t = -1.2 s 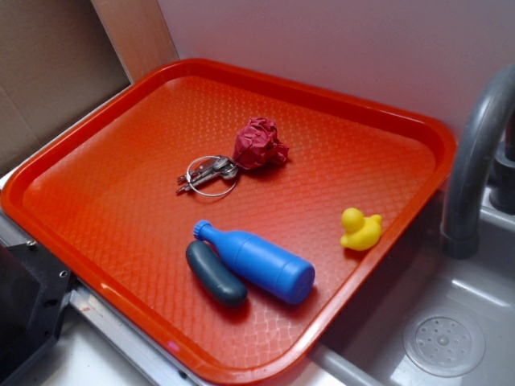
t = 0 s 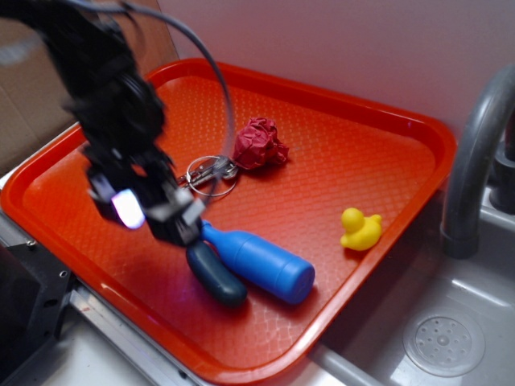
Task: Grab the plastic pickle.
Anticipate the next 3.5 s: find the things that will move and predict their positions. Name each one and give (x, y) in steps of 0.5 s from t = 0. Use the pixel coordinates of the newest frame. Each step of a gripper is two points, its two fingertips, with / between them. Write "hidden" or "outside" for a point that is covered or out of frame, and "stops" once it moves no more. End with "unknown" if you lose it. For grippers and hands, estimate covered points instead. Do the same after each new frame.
dark green plastic pickle: (216, 274) (215, 275) (214, 278) (213, 286) (184, 267) (118, 171) (45, 27) (49, 29)
blue plastic bottle: (259, 262) (262, 259) (275, 251) (278, 251) (272, 251) stops
robot's right gripper: (142, 211)/(189, 221) (185, 246)/(232, 263) (207, 250)/(261, 268) (217, 261)/(262, 277) (212, 256)/(245, 269) (133, 125)/(155, 141) outside (60, 8)/(84, 12)

